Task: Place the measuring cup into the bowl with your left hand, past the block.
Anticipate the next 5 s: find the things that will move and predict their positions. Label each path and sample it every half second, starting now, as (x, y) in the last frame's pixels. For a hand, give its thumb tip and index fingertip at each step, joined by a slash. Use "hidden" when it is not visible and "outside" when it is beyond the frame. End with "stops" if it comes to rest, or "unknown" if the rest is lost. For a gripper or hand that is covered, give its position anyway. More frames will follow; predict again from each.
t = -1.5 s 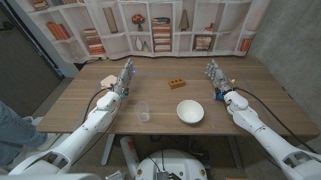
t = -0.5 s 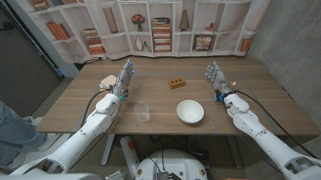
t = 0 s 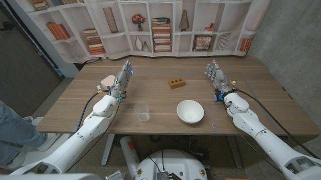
left hand: (128, 60)/(130, 64) (127, 62)/(129, 64) (126, 63)/(128, 65) (125, 64)/(127, 65) (124, 66)/(126, 67) (123, 68)/(125, 69) (122, 69)/(123, 69) (123, 69)/(124, 69) (124, 69)/(125, 70) stops

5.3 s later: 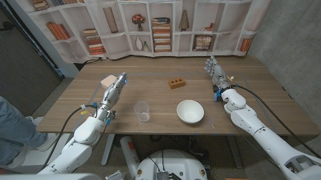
left hand: (124, 73)/(125, 73) (125, 75)/(125, 75) (126, 78)/(126, 76) (125, 80)/(125, 79) (125, 83)/(124, 80) (125, 86)/(124, 80) (128, 89)/(125, 81) (131, 91)/(127, 82) (134, 94)/(128, 83) (137, 96)/(129, 84) (139, 98)/(129, 86)

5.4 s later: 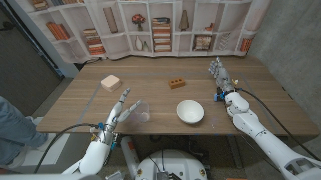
left hand: (141, 100)/(129, 88) (141, 103)/(127, 89) (141, 105)/(127, 91) (142, 106)/(127, 92) (143, 107)/(127, 93) (145, 108)/(128, 95) (148, 110)/(131, 96) (151, 111)/(133, 98) (153, 111)/(136, 98) (153, 111)/(137, 98) (153, 111)/(139, 100)
right hand: (218, 57)/(212, 62) (218, 58)/(212, 62) (219, 58)/(213, 63) (219, 58)/(213, 63) (220, 59)/(214, 63) (221, 59)/(214, 64) (221, 60)/(215, 65) (222, 61)/(216, 66) (223, 62)/(217, 67) stops

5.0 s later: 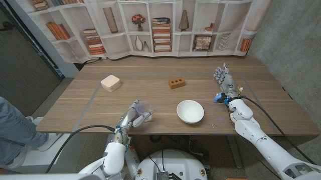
clear plastic measuring cup: (144, 111) (144, 110) (145, 109) (145, 107) (145, 106) (144, 105) (143, 103) (143, 102) (142, 99) (143, 97) (144, 94)
left hand: (153, 111)/(139, 100) (152, 110)/(141, 99) (152, 109)/(143, 98) (152, 107)/(144, 98) (152, 106)/(145, 97) (151, 105)/(144, 96) (150, 103)/(143, 94) (149, 102)/(143, 93) (149, 100)/(142, 90) (149, 97)/(143, 87) (149, 95)/(145, 85)

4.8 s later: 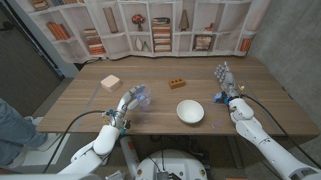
clear plastic measuring cup: (143, 95) (145, 93) (146, 89) (148, 86) (151, 84) (154, 83) (157, 82) (159, 81) (161, 81) (164, 81) (168, 81)
left hand: (148, 96)/(144, 86) (150, 93)/(145, 83) (152, 89)/(148, 80) (154, 86)/(150, 76) (156, 84)/(153, 74) (159, 82)/(157, 73) (162, 82)/(160, 72) (164, 82)/(162, 71) (166, 82)/(165, 71) (169, 82)/(168, 71) (173, 82)/(173, 71)

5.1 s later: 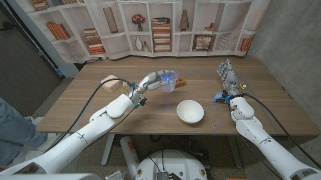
clear plastic measuring cup: (169, 82) (173, 82) (177, 84) (180, 87) (183, 89) (186, 92) (189, 94) (191, 97) (191, 99) (191, 102) (191, 103)
left hand: (174, 82)/(174, 71) (178, 83)/(178, 72) (181, 86)/(182, 74) (184, 88)/(185, 76) (188, 91)/(187, 79) (191, 94)/(190, 81) (194, 97)/(194, 85) (196, 101)/(196, 87) (197, 104)/(196, 89) (197, 107)/(197, 94) (197, 109)/(197, 96)

